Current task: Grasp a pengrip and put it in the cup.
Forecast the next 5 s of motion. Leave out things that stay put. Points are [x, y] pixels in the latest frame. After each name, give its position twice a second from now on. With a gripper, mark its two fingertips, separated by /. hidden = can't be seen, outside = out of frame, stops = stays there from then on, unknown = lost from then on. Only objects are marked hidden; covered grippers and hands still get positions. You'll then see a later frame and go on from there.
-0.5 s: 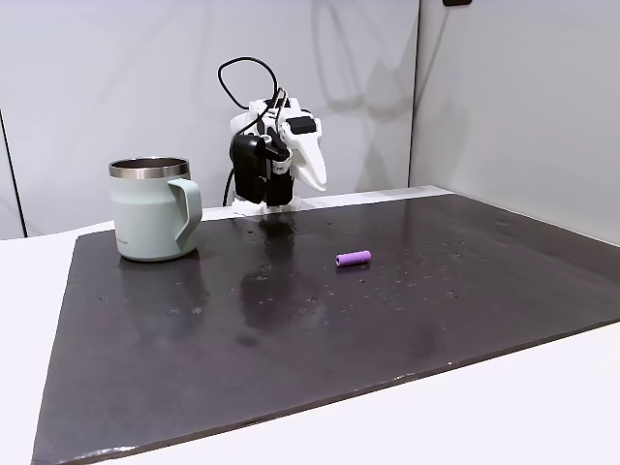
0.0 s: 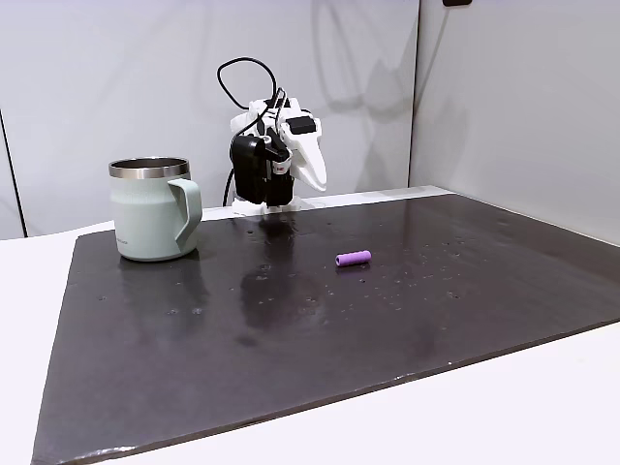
purple pen grip: [354, 259] [354, 259] [354, 259] [354, 259] [354, 259] [354, 259] [354, 259] [354, 216] [355, 174] [298, 150] [227, 129]
white robot gripper: [324, 187]/[321, 190] [342, 177]/[332, 182] [360, 167]/[344, 175] [379, 157]/[356, 168] [358, 205]/[341, 201] [365, 233]/[348, 225] [366, 264]/[349, 250] [363, 221]/[350, 212] [360, 178]/[352, 173] [301, 153]/[298, 150] [228, 132]/[230, 131]

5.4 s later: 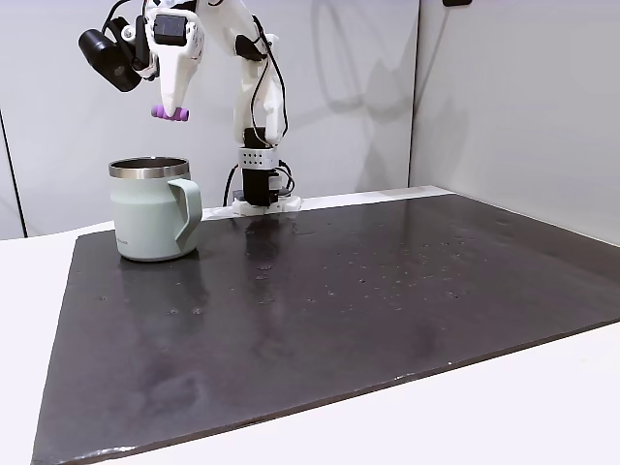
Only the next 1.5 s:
white robot gripper: [170, 115]/[175, 116] [147, 109]/[161, 122] [134, 104]/[152, 126] [134, 104]/[153, 126]

